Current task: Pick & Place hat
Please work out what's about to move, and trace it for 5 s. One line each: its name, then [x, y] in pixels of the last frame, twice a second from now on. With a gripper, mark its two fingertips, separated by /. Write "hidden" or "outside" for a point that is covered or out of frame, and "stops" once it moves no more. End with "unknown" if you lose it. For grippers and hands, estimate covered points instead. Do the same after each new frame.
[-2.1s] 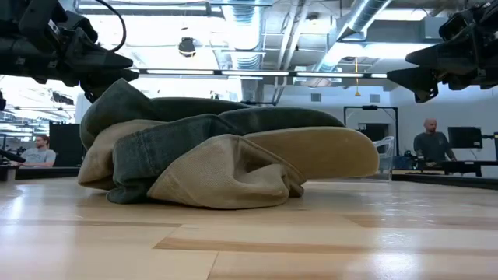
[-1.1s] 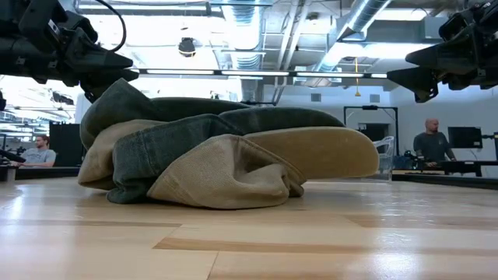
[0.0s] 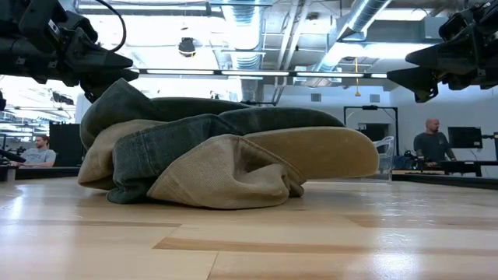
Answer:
robot's left gripper: [137, 75]/[131, 66] [137, 75]/[131, 66] [137, 75]/[131, 66] [138, 64]/[133, 54] [139, 53]/[133, 43] [140, 57]/[133, 43] [138, 78]/[131, 64] [132, 95]/[124, 85] [133, 98]/[124, 89] [142, 37]/[133, 26] outside
robot's right gripper: [404, 62]/[387, 78] [404, 62]/[387, 78] [404, 62]/[387, 78] [404, 62]/[387, 78] [404, 62]/[387, 78] [404, 62]/[387, 78] [403, 65]/[386, 76] [403, 47]/[386, 60] outside/[400, 14] outside/[395, 18] outside/[397, 9]

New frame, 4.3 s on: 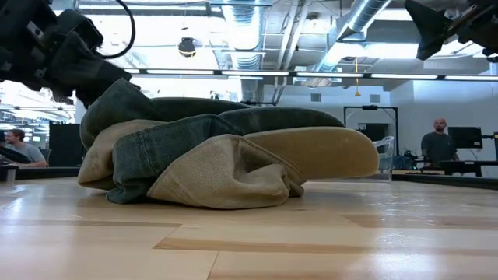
robot's left gripper: [137, 85]/[129, 75] outside [172, 12]/[167, 4] [179, 31]/[173, 23] [182, 49]/[176, 39] [186, 43]/[177, 29] [190, 45]/[181, 32] stops
robot's right gripper: outside/[404, 5] [402, 2]/[395, 24] outside/[376, 5] [334, 28]/[328, 40] [297, 69]/[295, 78] [266, 95]/[264, 104] [276, 121]/[274, 132] [280, 130]/[280, 142] [284, 128]/[282, 141] [279, 129]/[278, 142] [258, 145]/[255, 151]

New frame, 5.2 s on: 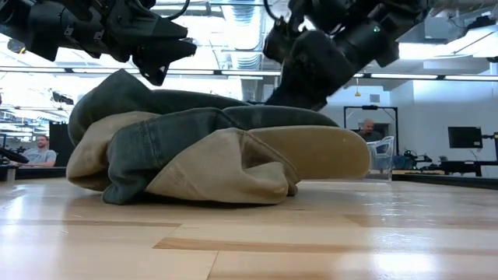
olive green baseball cap: [154, 117] [154, 117] [154, 117] [154, 117] [154, 117] [154, 117] [154, 118] [163, 111] [197, 96] [247, 85] [276, 74]
tan baseball cap: [256, 163] [256, 163] [256, 163] [256, 163] [256, 162] [256, 162] [256, 161] [256, 161] [260, 160] [269, 161] [269, 161]
dark denim baseball cap: [205, 145] [205, 145] [205, 145] [205, 145] [205, 145] [205, 145] [205, 144] [206, 142] [211, 139] [219, 140] [219, 140]
tan baseball cap: [137, 150] [137, 150] [137, 150] [137, 150] [137, 150] [137, 150] [136, 150] [139, 147] [149, 142] [164, 142] [165, 142]
robot's left gripper: [191, 46]/[183, 34] [191, 46]/[183, 34] [191, 45]/[182, 33] [179, 25]/[167, 9] [183, 27]/[172, 12] stops
robot's right gripper: [254, 123]/[251, 131] [244, 76]/[237, 86] [242, 59]/[235, 75] [217, 52]/[217, 69] [206, 99]/[209, 108] [207, 98]/[209, 106] [207, 101]/[208, 103] [207, 100]/[207, 100] [234, 62]/[234, 62] [269, 51]/[269, 51] [291, 43]/[291, 43]

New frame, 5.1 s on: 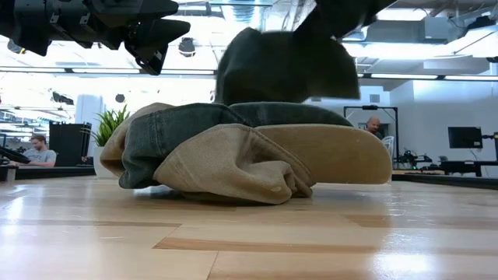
olive green baseball cap: [280, 73] [328, 18] [351, 15] [326, 34] [300, 12] [321, 7] [336, 17] [338, 22] [335, 24] [338, 17] [338, 17]
robot's left gripper: [184, 24]/[173, 9] [184, 23]/[173, 8] [184, 23]/[173, 8] [184, 22]/[173, 6] [184, 21]/[173, 6] [184, 22]/[173, 7] [184, 22]/[173, 7] [187, 8]/outside outside outside outside
robot's right gripper: [297, 36]/[297, 36] outside outside outside outside outside outside outside outside outside outside

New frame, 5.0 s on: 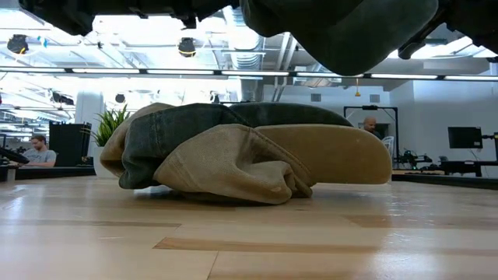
olive green baseball cap: [338, 17] [339, 17] [342, 14] [344, 12] [337, 12] [332, 12] [329, 15] [330, 16] [326, 18] [321, 17] [323, 22]

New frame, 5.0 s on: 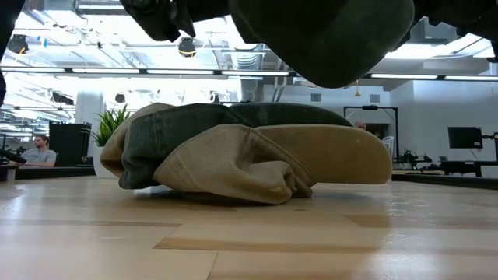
robot's left gripper: outside outside outside outside outside outside outside [312, 14]/[316, 10] [308, 21]/[311, 17] [300, 16]/[303, 12] outside

